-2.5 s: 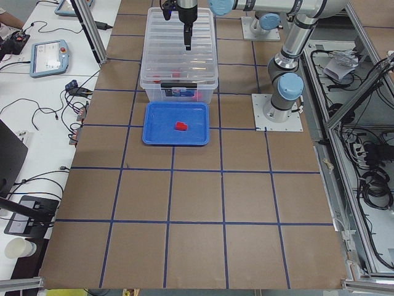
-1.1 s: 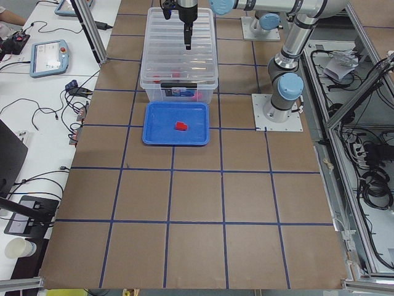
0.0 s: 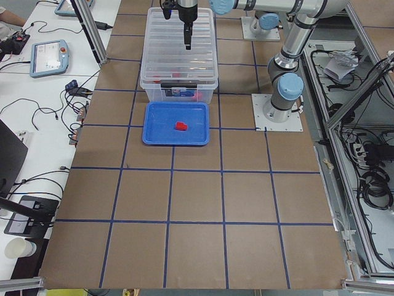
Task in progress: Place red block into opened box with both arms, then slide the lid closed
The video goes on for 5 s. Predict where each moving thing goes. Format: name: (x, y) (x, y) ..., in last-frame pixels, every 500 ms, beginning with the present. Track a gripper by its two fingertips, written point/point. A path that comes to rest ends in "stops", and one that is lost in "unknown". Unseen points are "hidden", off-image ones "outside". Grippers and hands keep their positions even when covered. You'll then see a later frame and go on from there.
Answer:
red block: (181, 126) (181, 126) (181, 126) (181, 126) (181, 126) (181, 126) (181, 126) (181, 126) (180, 123) (177, 113) (174, 103)
clear ribbed plastic lid: (180, 45) (180, 45) (180, 45) (180, 42) (180, 32) (181, 23) stops
robot's left gripper: (188, 50)/(190, 37) (189, 51)/(190, 38) (187, 53)/(188, 40) (191, 64)/(190, 50) (192, 80)/(188, 66) (178, 104)/(178, 89) (178, 123)/(180, 108) (180, 131)/(182, 117) (180, 132)/(181, 122) (176, 128)/(177, 123) (170, 112)/(171, 106)
robot's right gripper: (181, 6)/outside (180, 9)/(182, 2) (180, 12)/(182, 4) (180, 12)/(181, 4) (180, 8)/outside (181, 2)/outside outside outside stops

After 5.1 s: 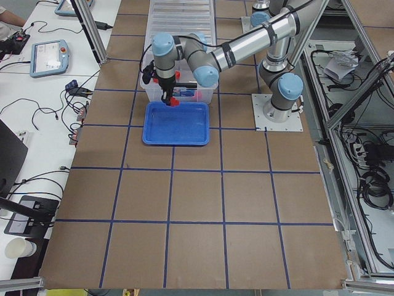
red block: (173, 102) (175, 70) (179, 72) (181, 77) (182, 81) (182, 84) hidden hidden hidden hidden hidden
robot's left gripper: (169, 106)/(171, 100) (171, 74)/(172, 69) (177, 75)/(177, 71) (174, 81)/(175, 77) (179, 86)/(179, 81) (180, 88)/(180, 82) (175, 84)/(176, 72) (173, 69)/(174, 57) (175, 52)/(177, 40) (179, 51)/(180, 39) (180, 55)/(182, 43)

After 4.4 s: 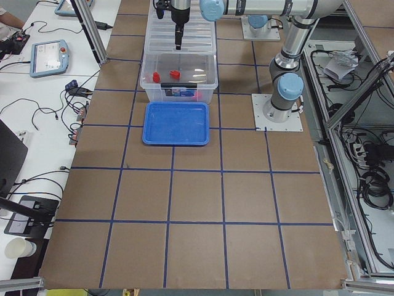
clear ribbed plastic lid: (181, 20) (181, 20) (181, 22) (181, 28) (181, 34) (180, 39) (180, 42) (180, 43) stops
robot's right gripper: outside outside outside outside (182, 3)/outside (182, 6)/outside (182, 9)/(182, 1) (182, 10)/(182, 2) (180, 7)/outside outside outside

